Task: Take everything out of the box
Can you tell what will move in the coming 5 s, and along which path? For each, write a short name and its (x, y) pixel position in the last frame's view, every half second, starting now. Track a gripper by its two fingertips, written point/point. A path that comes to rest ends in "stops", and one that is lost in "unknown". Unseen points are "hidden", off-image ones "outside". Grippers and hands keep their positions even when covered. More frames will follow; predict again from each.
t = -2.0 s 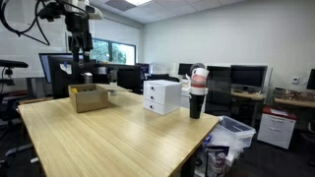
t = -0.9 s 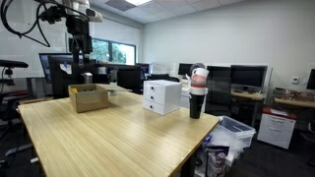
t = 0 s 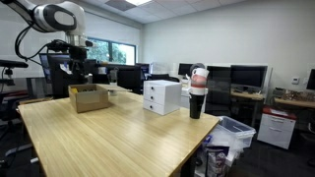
gripper: (85, 82)/(76, 80) (84, 89)/(75, 85) (83, 92)/(75, 88) (86, 94)/(81, 89) (88, 95)/(84, 90) (87, 93)/(82, 89) (79, 88)/(73, 85) (76, 89)/(68, 85) (75, 91)/(67, 87) (74, 91)/(66, 88) (72, 91)/(63, 88)

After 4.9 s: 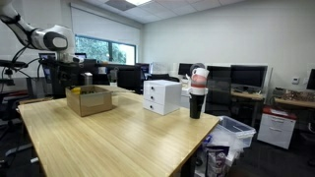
gripper: (72, 91)/(63, 88) (70, 92)/(64, 90) (70, 92)/(68, 91) (70, 92)/(69, 91) (72, 89)/(71, 88) (78, 77)/(78, 76) (81, 73)/(79, 71) (82, 77)/(78, 73) (79, 82)/(76, 80) (78, 84)/(78, 84) (78, 87)/(78, 87)

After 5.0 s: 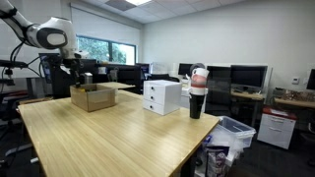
cardboard box: (94, 96) (92, 96) (90, 97) (85, 97) stops
green toy car: (91, 91) (90, 91) (87, 92) (83, 92) stops
long yellow brick: (81, 90) (80, 91) (78, 91) (75, 91) (75, 91) (75, 91) (75, 91) (75, 91) stops
gripper: (78, 87)/(78, 87) (77, 88)/(77, 88) (72, 90)/(72, 90) (68, 90)/(68, 90) (67, 86)/(66, 85) (64, 84)/(59, 82) (63, 87)/(55, 83) (64, 87)/(56, 83) (64, 88)/(59, 86) (63, 89)/(62, 89) (63, 89)/(62, 89)

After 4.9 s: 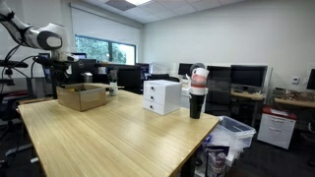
cardboard box: (82, 96) (87, 93) (91, 90) (92, 87) (92, 86) (92, 84) (94, 81) (95, 78) (95, 77) stops
green toy car: (81, 91) (85, 89) (88, 87) (90, 83) (89, 82) (88, 80) (89, 78) (90, 77) stops
long yellow brick: (72, 91) (76, 87) (78, 83) (79, 79) (78, 78) (77, 79) (77, 79) (77, 80) (82, 83) (84, 86) (84, 87)
dark green and white block: hidden hidden (85, 88) (86, 85) (85, 84) (84, 83) (85, 80) (85, 77) stops
gripper: (63, 89)/(62, 89) (66, 86)/(65, 85) (74, 75)/(73, 74) (75, 70)/(74, 69) (74, 69)/(73, 69) (72, 67)/(72, 66) (73, 62)/(73, 61) (77, 59)/(77, 58) (78, 57)/(78, 56) (79, 57)/(79, 56) (81, 58)/(81, 56)

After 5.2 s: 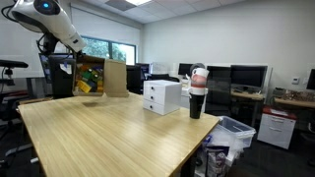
cardboard box: (98, 77) (100, 74) (101, 75) (103, 73) (103, 72) (104, 70) (104, 67) (104, 64) (104, 62) (104, 58) (105, 55)
green toy car: (91, 75) (93, 73) (98, 89) (118, 119) (121, 122) stops
long yellow brick: (84, 87) (86, 85) (86, 86) (87, 88) (88, 87) (89, 85) (89, 82) (89, 79) (90, 77) stops
orange and green block: (84, 69) (86, 67) (90, 72) (90, 71) (89, 74) (85, 77) (58, 99) (43, 111) stops
yellow, brown and white block stack: (95, 73) (96, 71) (96, 77) (98, 75) (101, 82) (105, 89) (108, 108) (109, 118) stops
rounded blue brick: (98, 68) (100, 67) (101, 71) (102, 70) (101, 73) (100, 78) (103, 93) (105, 101) (105, 101) (105, 101) (109, 100)
blue cube: (92, 86) (94, 84) (94, 86) (96, 83) (97, 81) (97, 79) (98, 75) (98, 71) (98, 69) (98, 66) (94, 85)
dark green and white block: (87, 75) (88, 73) (90, 79) (90, 81) (92, 80) (93, 79) (91, 72) (91, 67) (90, 67) (89, 68) (64, 98)
light green brick: hidden hidden hidden (86, 82) (86, 81) (86, 80) (86, 76) (86, 73) (87, 71) (87, 69) (75, 98)
white brick: hidden (81, 64) (82, 70) (82, 69) (82, 70) (83, 70) (83, 66) (83, 64) (84, 61) (83, 59) (88, 92)
yellow block: (100, 84) (102, 81) (103, 82) (104, 79) (105, 77) (105, 75) (105, 72) (105, 69) (105, 66) (106, 63) (106, 84)
orange block: (100, 88) (102, 86) (103, 87) (104, 85) (105, 83) (105, 81) (105, 78) (105, 75) (105, 72) (106, 69) (120, 84)
red block: (80, 74) (81, 72) (81, 75) (82, 75) (82, 75) (83, 75) (83, 71) (83, 68) (84, 66) (85, 63) (116, 88)
gripper: (81, 57)/(81, 55) (83, 54)/(83, 53) (83, 55)/(83, 54) (83, 54)/(82, 52) (83, 51)/(83, 50) (83, 50)/(83, 48) (82, 46)/(82, 44) (82, 44)/(82, 42) (81, 41)/(81, 40) (80, 38)/(80, 37) (85, 32)/(85, 30)

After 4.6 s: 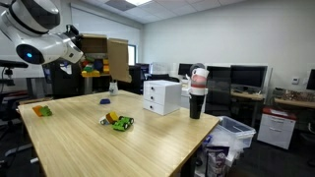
cardboard box: (104, 58) (106, 54) (107, 55) (107, 61) (105, 72) (101, 75) (98, 81) (101, 88) (103, 88) (104, 86) (104, 85)
long yellow brick: (91, 74) (92, 76) (90, 85) (84, 105) stops
rounded blue brick: (105, 101) (110, 100) (114, 99) (114, 99) (114, 99) (114, 99) (114, 99) hidden hidden hidden hidden
blue cube: (98, 65) (93, 90) (83, 106) (70, 110) stops
dark green and white block: (89, 68) (58, 105) (39, 128) stops
light green brick: (88, 69) (72, 105) (61, 127) stops
white brick: (83, 59) (89, 100) (93, 125) stops
yellow block: (106, 62) (106, 89) (104, 108) (97, 113) stops
orange block: (106, 68) (124, 88) (137, 99) (143, 97) stops
red block: (85, 63) (123, 94) (147, 113) hidden hidden hidden hidden hidden hidden hidden hidden
lime and blue block: hidden hidden (107, 102) (109, 107) (109, 107) (109, 107) (110, 107) (115, 109) stops
gripper: (81, 37)/(81, 36) (86, 31)/(85, 30) (84, 37)/(84, 35) (85, 43)/(85, 41) (82, 56)/(81, 55) (77, 60)/(77, 59) (74, 69)/(73, 69) (79, 78)/(78, 78) (81, 78)/(80, 78) (82, 77)/(81, 77) (83, 76)/(82, 76)

